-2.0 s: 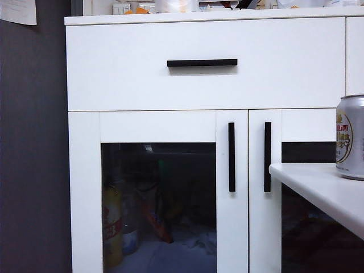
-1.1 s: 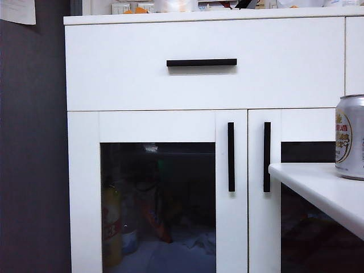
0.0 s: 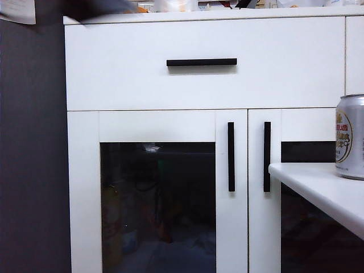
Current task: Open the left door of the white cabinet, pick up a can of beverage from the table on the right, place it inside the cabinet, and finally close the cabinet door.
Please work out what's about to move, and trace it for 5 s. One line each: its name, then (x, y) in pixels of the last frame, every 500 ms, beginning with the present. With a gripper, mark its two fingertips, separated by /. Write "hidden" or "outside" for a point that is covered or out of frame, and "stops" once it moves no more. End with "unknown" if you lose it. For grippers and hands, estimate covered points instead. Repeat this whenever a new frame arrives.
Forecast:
robot's left gripper: (141, 13)/outside (175, 79)/(214, 62) (199, 107)/(237, 96) (223, 131)/(263, 125) (217, 143)/(256, 138) (207, 149)/(245, 142) (221, 148)/(260, 140) (224, 140)/(265, 134) (208, 145)/(247, 139) (217, 145)/(256, 138) (215, 143)/(255, 136)
robot's right gripper: outside outside (259, 53)/(286, 67) (259, 57)/(285, 71) (286, 32)/(314, 45) (291, 34)/(319, 46) (298, 37)/(326, 46) (301, 52)/(330, 60) stops

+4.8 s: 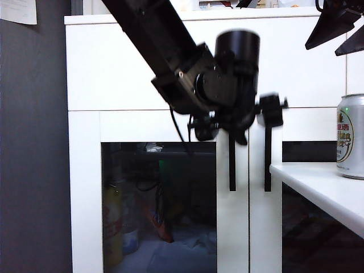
robot's left gripper: (219, 128)/(259, 120) (208, 153)/(247, 146) (210, 152)/(248, 144) (218, 154)/(254, 149) (223, 153)/(239, 151) (240, 145)/(244, 144) (237, 144)/(242, 144) (238, 144)/(242, 144) (224, 132)/(266, 127) (221, 142)/(261, 138) (212, 144)/(250, 142)

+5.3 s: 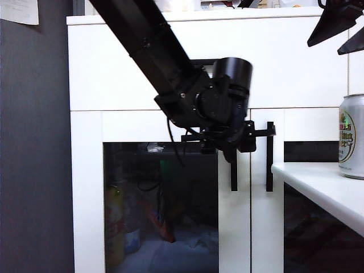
robot's left gripper: (223, 144)/(240, 143) (228, 144)/(243, 143) (228, 144)/(248, 143) (231, 137)/(266, 133) (227, 142)/(261, 140) (221, 147)/(253, 143) (234, 145)/(238, 145) stops
robot's right gripper: (302, 47)/(332, 56) (302, 47)/(332, 56) (302, 47)/(332, 56) (303, 47)/(333, 56) (305, 48)/(335, 56) (307, 49)/(337, 57) (307, 49)/(337, 57) (307, 38)/(338, 46) (313, 34)/(345, 41) (319, 14)/(351, 23) (321, 8)/(354, 18)

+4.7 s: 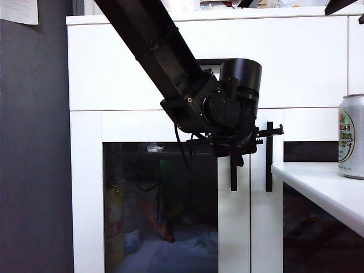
robot's left gripper: (235, 143)/(239, 143) (236, 145)/(240, 144) (238, 144)/(242, 143) (238, 144)/(243, 143) (240, 147)/(244, 146) (277, 143)/(279, 142) (267, 127)/(270, 127) outside outside outside outside
robot's right gripper: (319, 17)/(352, 26) (322, 9)/(355, 20) (322, 12)/(355, 22) (323, 13)/(356, 24) (324, 7)/(357, 17) (326, 7)/(360, 18) outside outside outside outside outside

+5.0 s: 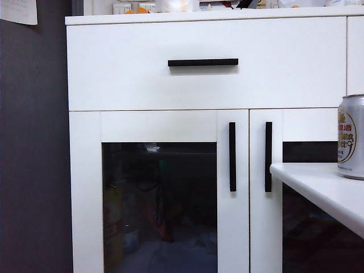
robot's left gripper: outside (226, 23)/(248, 17) (206, 97)/(246, 86) (235, 151)/(277, 143) (224, 146)/(264, 139) (219, 140)/(258, 133) (216, 143)/(255, 139) (224, 141)/(264, 138) (221, 139)/(261, 136) (235, 136)/(238, 136) (235, 136)/(238, 136)

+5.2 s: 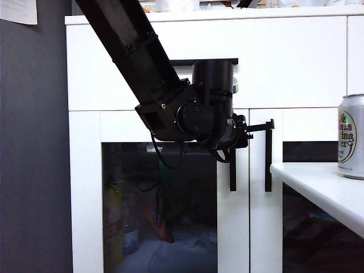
robot's left gripper: (235, 136)/(238, 136) (239, 136)/(243, 136) (243, 136)/(247, 135) (241, 138)/(246, 138) (235, 139)/(240, 139) (222, 138)/(227, 138) (222, 138)/(227, 138) (222, 138)/(227, 137) (220, 138)/(225, 137) stops
robot's right gripper: outside outside outside outside outside outside (341, 23)/(343, 25) (288, 46)/(290, 47) (259, 70)/(260, 71) (238, 96)/(240, 97) (236, 111)/(238, 113)

